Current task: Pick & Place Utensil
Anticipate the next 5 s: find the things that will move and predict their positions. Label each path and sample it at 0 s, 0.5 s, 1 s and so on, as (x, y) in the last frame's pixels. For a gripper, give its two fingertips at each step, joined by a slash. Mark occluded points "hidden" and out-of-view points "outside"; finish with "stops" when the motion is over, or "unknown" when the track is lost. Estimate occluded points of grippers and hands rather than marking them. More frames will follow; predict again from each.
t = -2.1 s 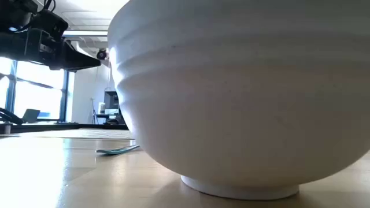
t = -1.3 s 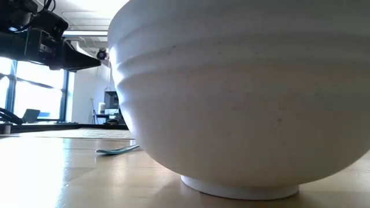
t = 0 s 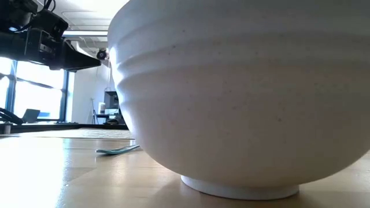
robot's right gripper: (286, 34)/(286, 34) (286, 16)/(286, 17) outside outside (249, 4)/(249, 4) (218, 1)/(213, 9) (195, 35)/(186, 46) (201, 45)/(191, 57) (192, 60)/(181, 72) (198, 78)/(187, 86) (194, 78)/(189, 82)

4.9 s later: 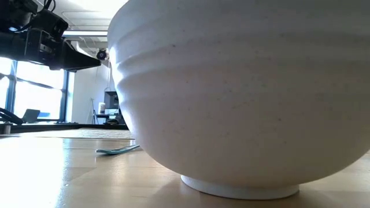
white ceramic bowl: (247, 90) (213, 79) (178, 69) (143, 71) (157, 91) (142, 102) (139, 110) (136, 118) stops
robot's right gripper: (194, 78)/(189, 82) (194, 79)/(192, 81) (194, 70)/(193, 71) (164, 78)/(164, 79) (175, 92)/(176, 92) (160, 100)/(160, 100) (155, 113)/(156, 113) (154, 111)/(158, 112) (149, 97)/(159, 100) (202, 79)/(211, 76) (248, 85)/(262, 82)

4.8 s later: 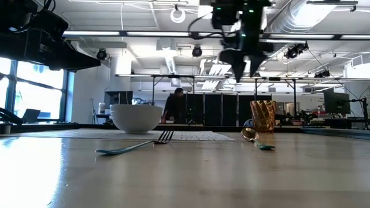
amber textured cup: (264, 116) (264, 116) (264, 116) (264, 116) (262, 116) (259, 116) (241, 108) (224, 100) (199, 109) (195, 114) (196, 115)
robot's right gripper: (236, 83)/(247, 78) (259, 97)/(276, 94) (256, 110)/(276, 109) (253, 117)/(272, 117) (244, 114)/(264, 116) (239, 117)/(259, 116) (235, 113)/(253, 113) (208, 99)/(224, 102) (182, 107)/(198, 108) (182, 115)/(199, 114) (183, 116)/(201, 117)

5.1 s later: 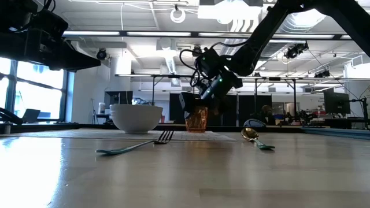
robot's right gripper: (184, 116)/(202, 117) (187, 116)/(204, 117) (200, 113)/(218, 111) (234, 91)/(248, 96) (346, 84)/(355, 93) outside outside outside outside outside outside

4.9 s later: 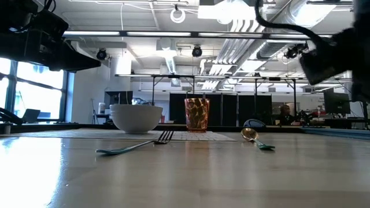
purple straw: hidden (316, 111) (225, 77) (196, 54) (200, 67) (199, 82) (197, 85) (196, 88) stops
robot's right gripper: outside (255, 79)/(255, 79) (190, 23)/(190, 23) (201, 10)/(201, 10) (203, 33)/(203, 33) (197, 48)/(198, 48) (195, 44)/(199, 45) (196, 24)/(200, 26) (214, 51)/(217, 56) (246, 112)/(253, 113) (247, 131)/(255, 130)

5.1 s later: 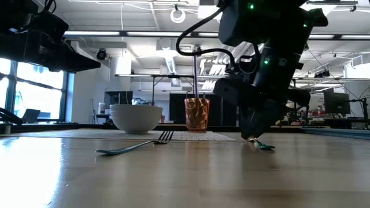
gold spoon with green handle: (256, 140) (256, 140) (264, 141) (250, 121) (201, 101) (189, 121) (190, 134) stops
robot's right gripper: (247, 131)/(255, 130) (250, 140)/(258, 139) (254, 141)/(257, 141) (237, 116)/(238, 116) (185, 87)/(185, 87) (177, 116)/(178, 116) (178, 129)/(180, 129) (178, 125)/(183, 124) (215, 90)/(220, 87) (221, 97)/(225, 98) (194, 116)/(198, 115)

